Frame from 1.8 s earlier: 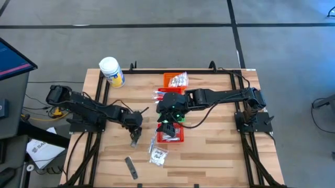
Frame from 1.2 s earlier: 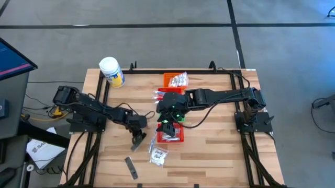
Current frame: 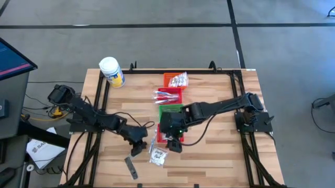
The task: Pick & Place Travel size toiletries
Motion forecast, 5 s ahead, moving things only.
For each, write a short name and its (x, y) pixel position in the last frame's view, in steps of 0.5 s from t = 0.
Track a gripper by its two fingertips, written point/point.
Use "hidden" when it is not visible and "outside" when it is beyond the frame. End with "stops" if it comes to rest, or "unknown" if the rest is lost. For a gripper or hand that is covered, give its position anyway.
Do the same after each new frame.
clear packet of white toiletries: (159, 156) (159, 156) (159, 156) (159, 156) (155, 167) (156, 169) (156, 169) (156, 169) (157, 169) (157, 169) (159, 168)
robot's left gripper: (145, 148)/(145, 148) (158, 153)/(158, 153) (166, 159)/(166, 160) (161, 161)/(161, 161) (155, 178)/(155, 178) (148, 177)/(148, 177) (144, 172)/(144, 172) (143, 172)/(143, 172) (142, 172)/(142, 172) (146, 171)/(146, 171) (147, 172)/(147, 172)
robot's right gripper: (167, 147)/(167, 138) (176, 154)/(176, 153) (179, 159)/(179, 159) (176, 154)/(176, 154) (183, 158)/(183, 158) (185, 165)/(185, 165) (188, 166)/(188, 166) (195, 166)/(195, 166) (196, 165)/(196, 164) (193, 166)/(195, 163) (191, 171)/(193, 169)

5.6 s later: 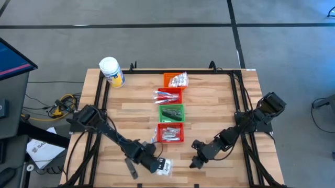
clear packet of white toiletries: (164, 167) (170, 170) (171, 170) (173, 167) (175, 162) (175, 161) (173, 162) stops
robot's left gripper: (156, 164)/(156, 164) (160, 167)/(160, 167) (157, 173)/(157, 173) (166, 180)/(166, 180) (172, 175)/(172, 175) (168, 175)/(168, 175) stops
robot's right gripper: (190, 167)/(192, 165) (191, 170)/(194, 168) (192, 170)/(195, 169) (193, 171)/(196, 170) (192, 166)/(196, 164) (187, 156)/(191, 153) (181, 167)/(184, 165) (179, 165)/(182, 163) (178, 166)/(180, 165) stops

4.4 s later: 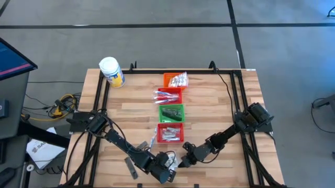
clear packet of white toiletries: (171, 162) (171, 162) (171, 162) (171, 162) (171, 162) (171, 163) (171, 164) (172, 165) (173, 166) stops
robot's left gripper: (167, 173)/(167, 173) (167, 174)/(167, 174) (164, 174)/(164, 174) (167, 153)/(167, 153) (167, 153)/(167, 153) (170, 155)/(170, 155) (171, 160)/(171, 160) stops

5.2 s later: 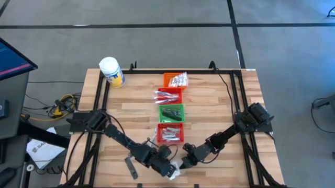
clear packet of white toiletries: (174, 169) (179, 167) (168, 114) (168, 85) (166, 80) (170, 78) (172, 78) (173, 79) stops
robot's left gripper: (170, 163)/(170, 163) (154, 148)/(154, 148) (147, 131)/(147, 131) (140, 120)/(140, 120) (139, 108)/(139, 108) (139, 102)/(139, 102) (139, 98)/(139, 98) stops
robot's right gripper: (180, 169)/(181, 169) (177, 167)/(177, 167) (171, 108)/(171, 108) (171, 81)/(171, 81) (164, 76)/(164, 76) (170, 74)/(170, 74) (172, 75)/(172, 75) (171, 81)/(171, 81) (171, 76)/(171, 76) (174, 79)/(174, 79) (173, 80)/(173, 80)

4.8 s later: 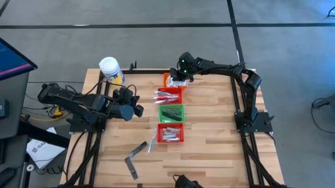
robot's right gripper: (173, 80)/(173, 80) (172, 83)/(172, 83) (172, 79)/(173, 80) (168, 79)/(173, 80) (167, 72)/(170, 74) (167, 77)/(167, 77) (169, 80)/(169, 80) (170, 82)/(170, 82) (172, 82)/(172, 82) (169, 77)/(169, 77) (167, 74)/(167, 74)

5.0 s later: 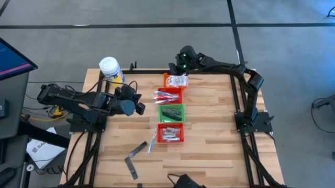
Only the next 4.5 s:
robot's left gripper: (141, 95)/(141, 95) (143, 99)/(143, 99) (145, 120)/(145, 120) (148, 138)/(148, 138) (158, 137)/(158, 137) (154, 142)/(154, 142) (152, 141)/(155, 143) (149, 142)/(154, 146) (149, 143)/(150, 145) (149, 140)/(150, 141)
robot's right gripper: (167, 74)/(167, 74) (163, 80)/(163, 80) (159, 90)/(159, 90) (159, 109)/(159, 109) (172, 107)/(172, 107) (184, 105)/(184, 105) (181, 110)/(181, 110) stops

